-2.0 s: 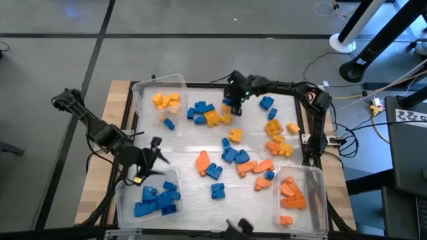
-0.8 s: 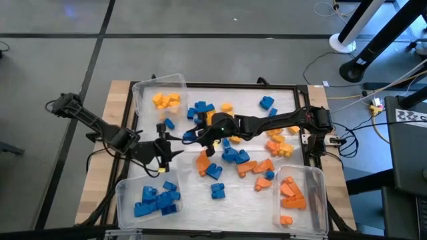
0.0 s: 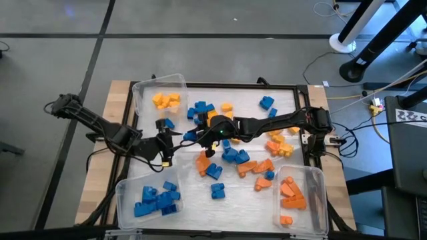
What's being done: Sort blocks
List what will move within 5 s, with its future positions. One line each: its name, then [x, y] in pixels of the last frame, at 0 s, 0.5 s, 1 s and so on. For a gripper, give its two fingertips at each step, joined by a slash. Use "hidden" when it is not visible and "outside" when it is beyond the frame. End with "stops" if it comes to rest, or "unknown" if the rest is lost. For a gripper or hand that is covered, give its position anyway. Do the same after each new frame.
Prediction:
small blue block: [189, 137] [190, 137] [190, 137] [191, 137] [190, 139] [177, 148] [161, 178] [162, 188] [166, 191] stops
robot's left gripper: [183, 135]/[185, 144] [187, 134]/[188, 144] [189, 134]/[191, 143] [190, 136]/[190, 140] [189, 138]/[190, 143] [175, 141]/[175, 146] [158, 181]/[154, 186] [166, 183]/[160, 192] stops
robot's right gripper: [189, 140]/[188, 133] [189, 139]/[188, 133] [189, 140]/[188, 133] [189, 140]/[188, 133] [189, 143]/[187, 132] [196, 141]/[193, 128] [204, 143]/[200, 131] [203, 143]/[201, 131] [209, 162]/[206, 150] [211, 174]/[212, 161] [212, 178]/[214, 167]

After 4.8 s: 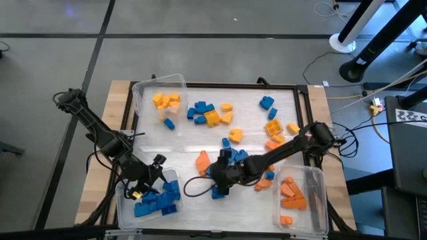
square blue block: [213, 171] [215, 170] [218, 167] [221, 164] [222, 162] [223, 160] [223, 158] [223, 158] [221, 156] [217, 157] [203, 153]
square blue block: [230, 155] [230, 155] [231, 154] [232, 153] [232, 152] [233, 150] stops
robot's right gripper: [212, 176]/[213, 164] [214, 177]/[215, 169] [221, 171]/[221, 167] [223, 167]/[223, 164] [223, 168]/[223, 164] [224, 168]/[224, 159] [224, 167]/[223, 158] [224, 166]/[224, 157] [226, 157]/[227, 149] [225, 152]/[225, 151] [207, 147]/[207, 147]

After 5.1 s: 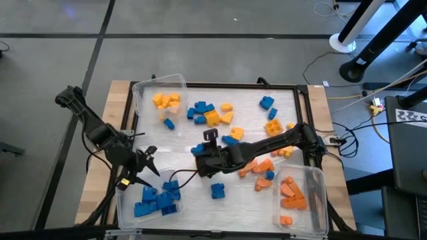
square blue block: [199, 151] [178, 169] [169, 189] [167, 191] [169, 190] [170, 189] [171, 188] stops
robot's left gripper: [159, 176]/[152, 186] [160, 166]/[155, 176] [159, 160]/[155, 170] stops
robot's right gripper: [203, 145]/[203, 144] [179, 161]/[179, 160] [166, 186]/[166, 185] [166, 189]/[164, 186] [169, 188]/[165, 183] [171, 186]/[167, 181] [174, 186]/[170, 180] [174, 184]/[170, 177] [177, 183]/[170, 171] [182, 182]/[174, 171] [195, 160]/[189, 149]

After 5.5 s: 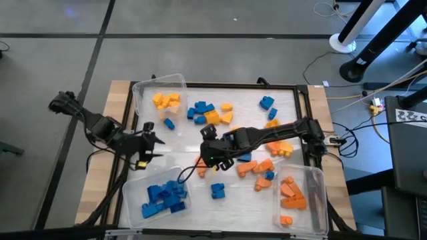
narrow blue block: [169, 123] [169, 123] hidden hidden hidden hidden hidden hidden hidden [180, 134] [178, 160]
robot's left gripper: [165, 144]/[163, 154] [169, 132]/[167, 142] [171, 126]/[168, 134] [176, 122]/[172, 130] [174, 125]/[170, 132] [173, 124]/[169, 131] [171, 125]/[170, 129] [175, 126]/[174, 130] [184, 128]/[183, 131] [183, 132]/[181, 137] [171, 176]/[168, 180]
robot's right gripper: [211, 152]/[205, 141] [215, 142]/[210, 131] [217, 141]/[211, 130] [225, 145]/[219, 135] [230, 147]/[225, 137] [229, 148]/[224, 137] [229, 148]/[224, 137] [229, 152]/[224, 141] [234, 162]/[229, 152] [240, 174]/[236, 163] [228, 198]/[223, 186]

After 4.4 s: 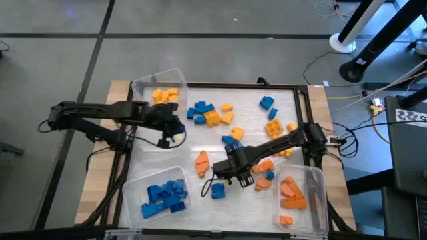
narrow blue block: [181, 129] [178, 154] [175, 180] [175, 189] stops
blue studded block: [218, 194] [218, 194] [218, 194] [218, 194] [218, 194] [218, 194] [218, 194] hidden hidden [192, 194] [174, 199]
small blue block: [218, 187] [218, 187] [218, 187] [218, 187] [217, 186] [219, 182] [222, 179] stops
robot's left gripper: [184, 127]/[183, 132] [172, 166]/[170, 171] [171, 190]/[167, 194] [175, 189]/[170, 198] [175, 189]/[169, 198] [175, 189]/[169, 198] [175, 189]/[169, 198] [175, 189]/[170, 198] [170, 186]/[164, 195] [167, 169]/[161, 179] [171, 155]/[167, 165]
robot's right gripper: [240, 171]/[235, 160] [232, 193]/[227, 181] [222, 204]/[217, 192] [223, 203]/[219, 191] [223, 200]/[220, 188] [224, 204]/[221, 192] [219, 204]/[219, 191] [217, 203]/[218, 192] [213, 199]/[213, 193] [195, 191]/[195, 184] [171, 203]/[168, 196]

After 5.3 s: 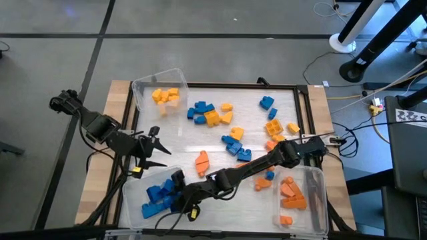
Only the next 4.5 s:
robot's right gripper: [169, 204]/[167, 197] [170, 206]/[166, 196] [179, 201]/[173, 189] [198, 194]/[196, 180] [206, 181]/[209, 168] [204, 178]/[204, 166] [204, 174]/[203, 163] [206, 178]/[203, 167] [209, 181]/[206, 170] [210, 177]/[206, 167]

